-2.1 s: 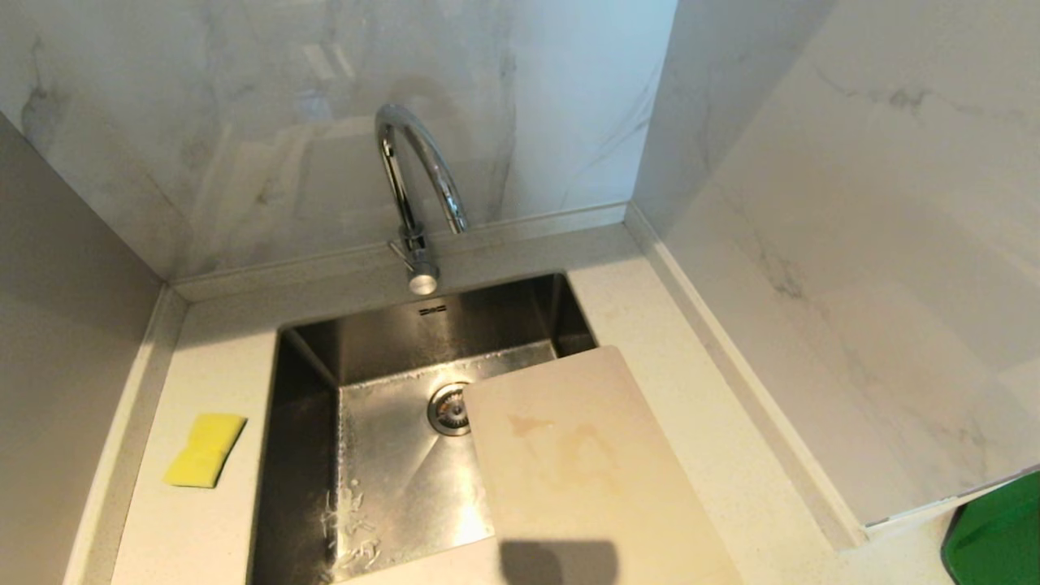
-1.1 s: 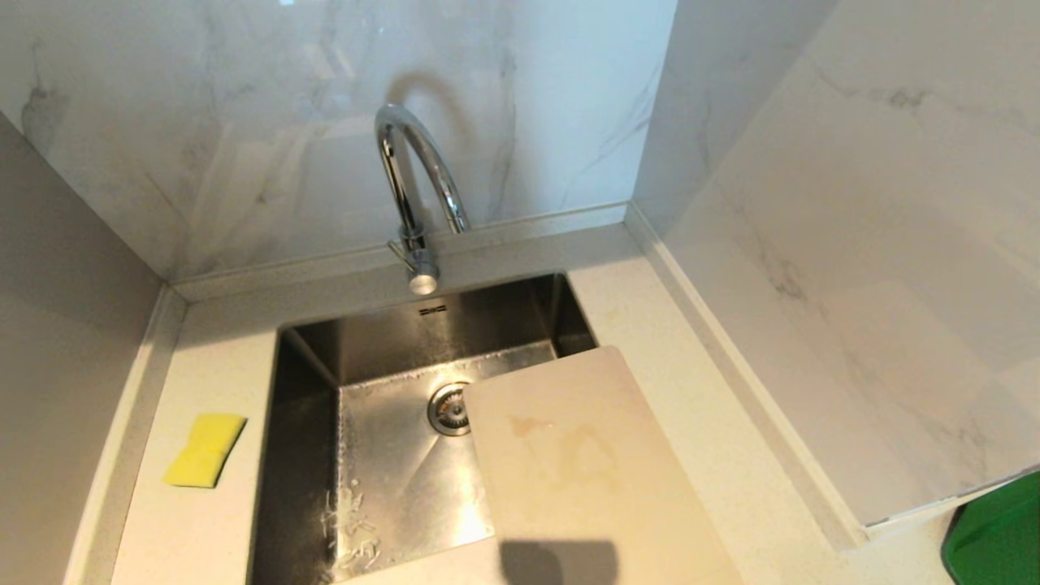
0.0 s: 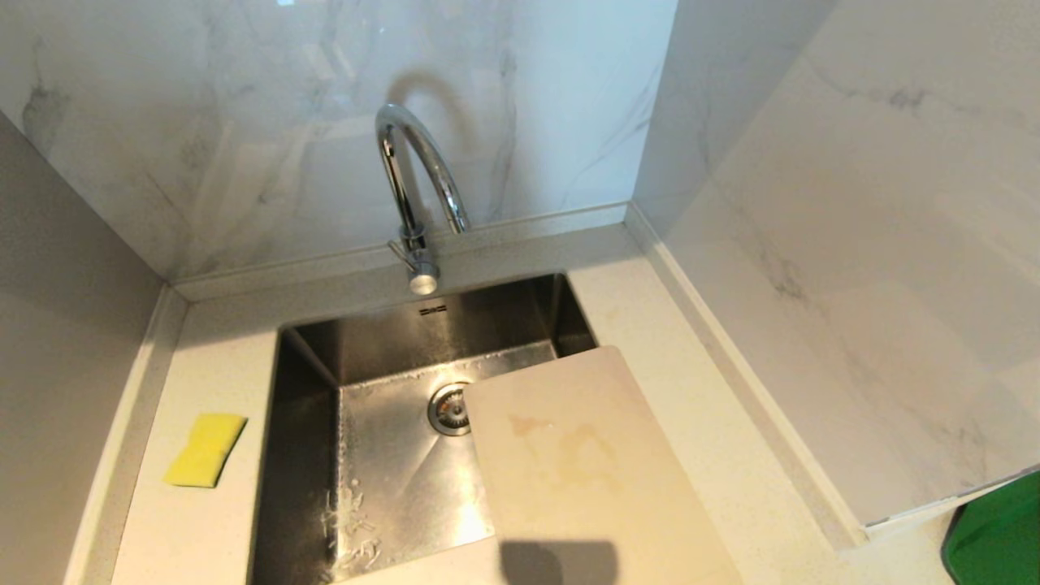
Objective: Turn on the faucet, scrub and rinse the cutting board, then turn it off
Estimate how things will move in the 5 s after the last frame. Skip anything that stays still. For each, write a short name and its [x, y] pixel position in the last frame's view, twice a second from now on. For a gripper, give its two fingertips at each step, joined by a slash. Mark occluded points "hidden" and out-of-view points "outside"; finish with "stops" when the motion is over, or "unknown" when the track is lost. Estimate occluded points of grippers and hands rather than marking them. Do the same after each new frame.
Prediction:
robot's left gripper: outside [43, 524]/[45, 526] [191, 356]/[193, 357] [316, 313]/[317, 313] [357, 288]/[358, 288] [368, 261]/[369, 261] [374, 252]/[375, 252] [372, 242]/[373, 242] [371, 231]/[372, 230] [383, 238]/[384, 237] [387, 242]/[388, 241]

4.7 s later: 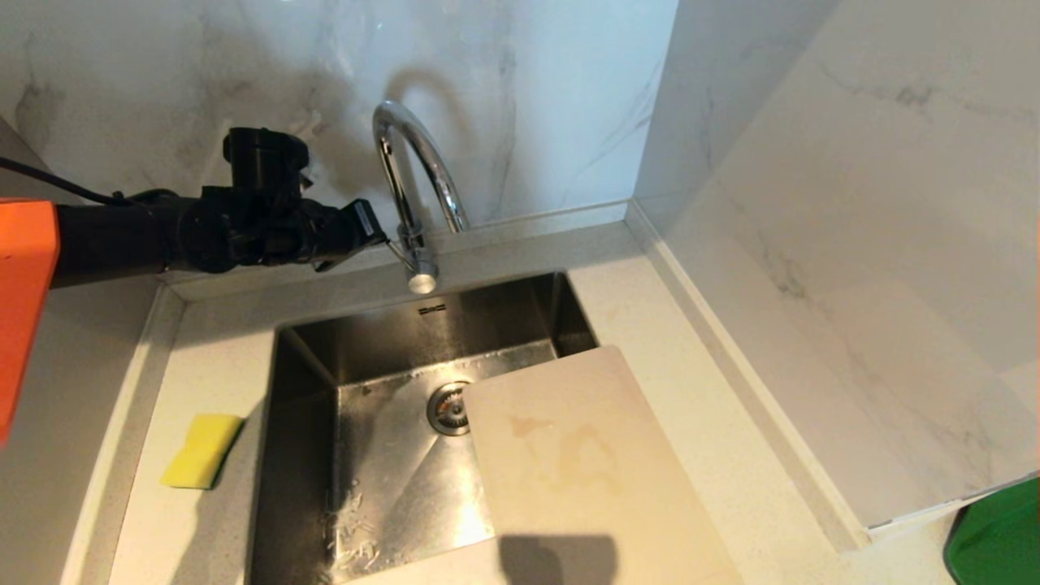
robot's left gripper: [386, 239]/[387, 239] [389, 246]/[390, 246] [392, 253]/[393, 252] [392, 249]/[393, 249] [388, 243]/[389, 243] [387, 236]/[388, 236] [389, 235]/[390, 235] [398, 236]/[399, 236] [398, 241]/[399, 240] [395, 255]/[396, 254] [397, 260]/[398, 259]

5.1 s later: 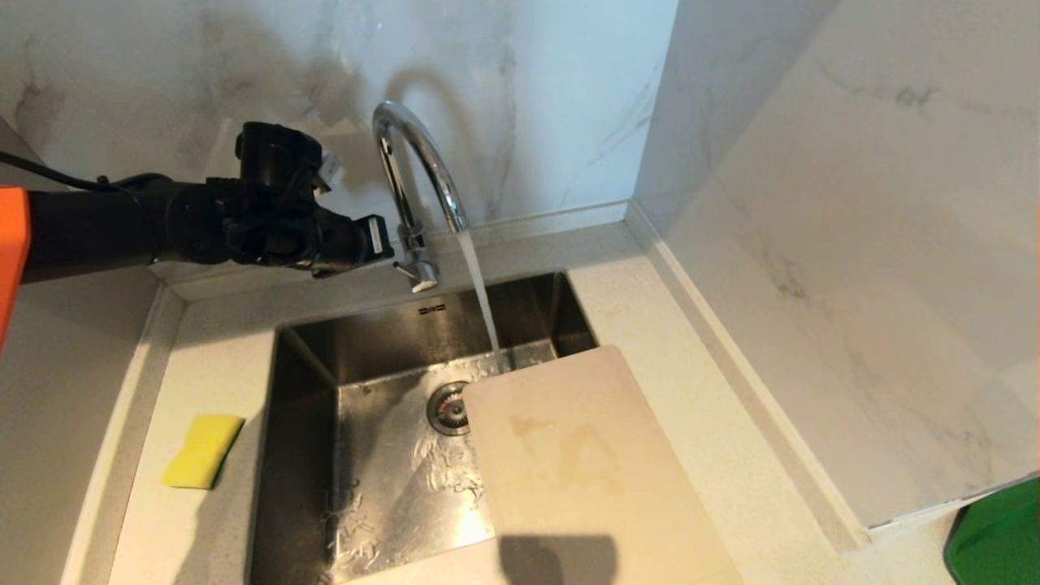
robot's left gripper: [393, 256]/[394, 256] [360, 257]/[361, 257] [280, 323]/[281, 324] [189, 383]/[191, 383] [149, 426]/[173, 429] [134, 443]/[189, 448] [149, 444]/[210, 452] [163, 447]/[226, 456] [171, 451]/[234, 461] [173, 453]/[236, 462] [187, 457]/[224, 462]

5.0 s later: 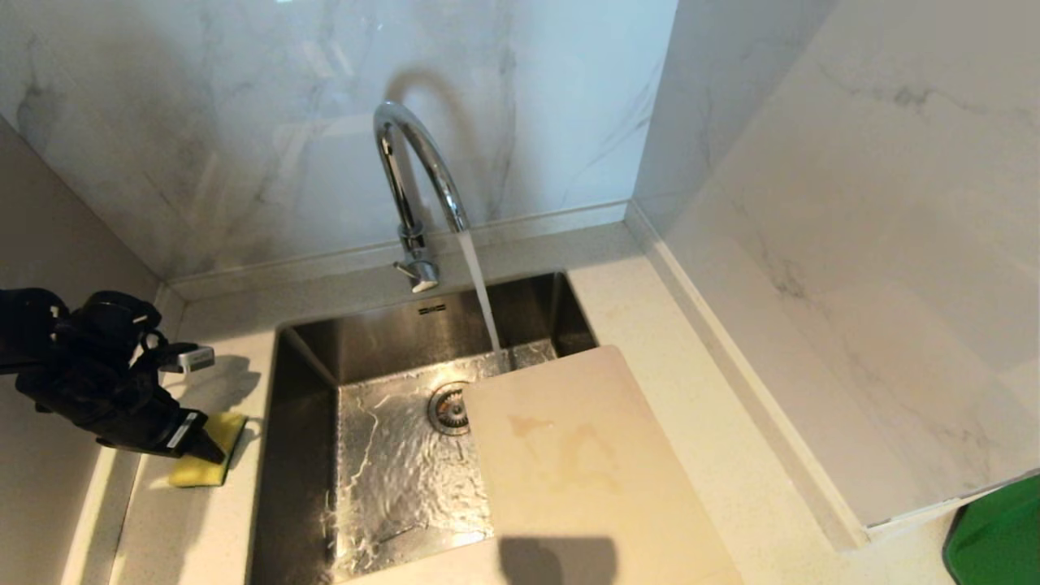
yellow and green sponge: [208, 450] [213, 450] [216, 449] [218, 447] [218, 447] [218, 447] [218, 447] [218, 447] [215, 446] [203, 435] [171, 408]
robot's left gripper: [187, 457]/[224, 462] [206, 460]/[208, 460] [200, 445]/[201, 446] [185, 447]/[187, 447] [164, 447]/[206, 455] [167, 454]/[224, 463] [174, 460]/[235, 469] [181, 467]/[233, 475] [207, 473]/[209, 473] [200, 464]/[202, 465] [165, 441]/[168, 442]

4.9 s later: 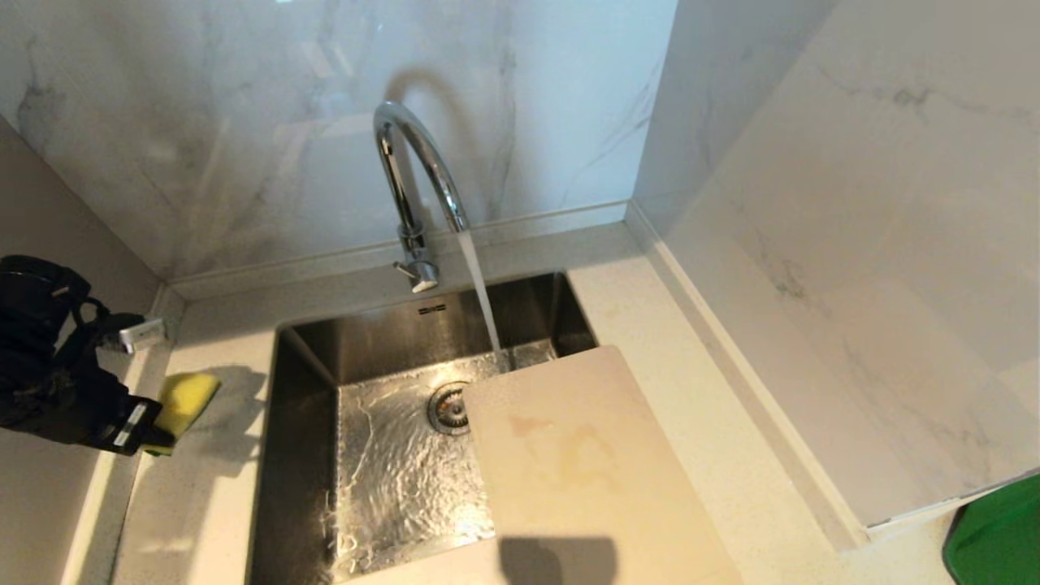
yellow and green sponge: [177, 411] [132, 393] [109, 414] [59, 475] [10, 535] [2, 567] hidden hidden hidden hidden hidden
robot's left gripper: [171, 444]/[173, 445] [125, 433]/[128, 434] [116, 455]/[120, 455] [73, 500]/[77, 501] [30, 583]/outside outside outside outside outside stops

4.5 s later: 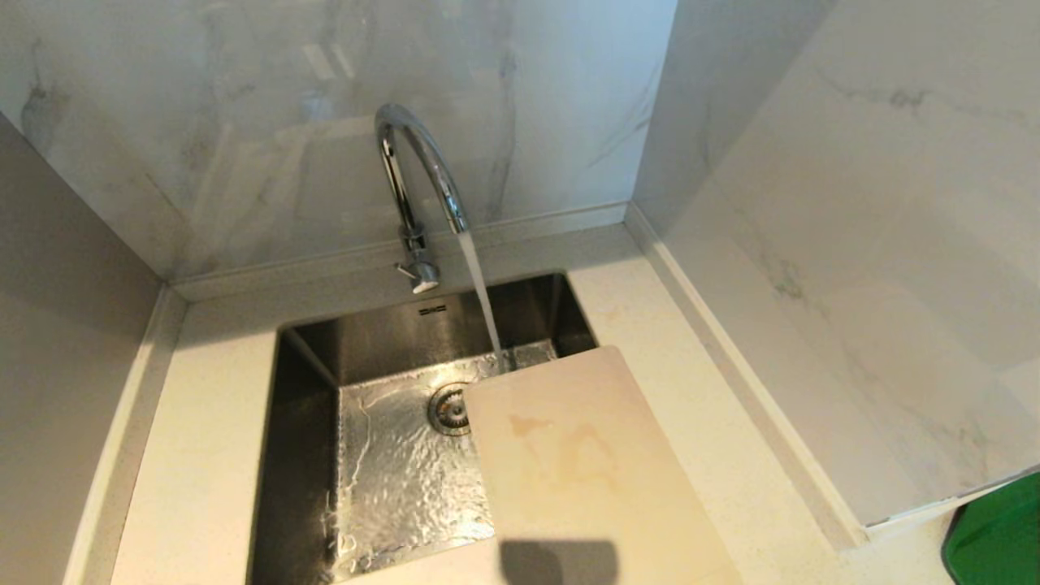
chrome faucet handle: [418, 276] [418, 276] [418, 276] [423, 262] [433, 229] [439, 208] stops
robot's right gripper: outside outside outside outside outside outside outside outside [960, 534]/[962, 537] [819, 498]/[821, 501] [744, 469]/[784, 531]

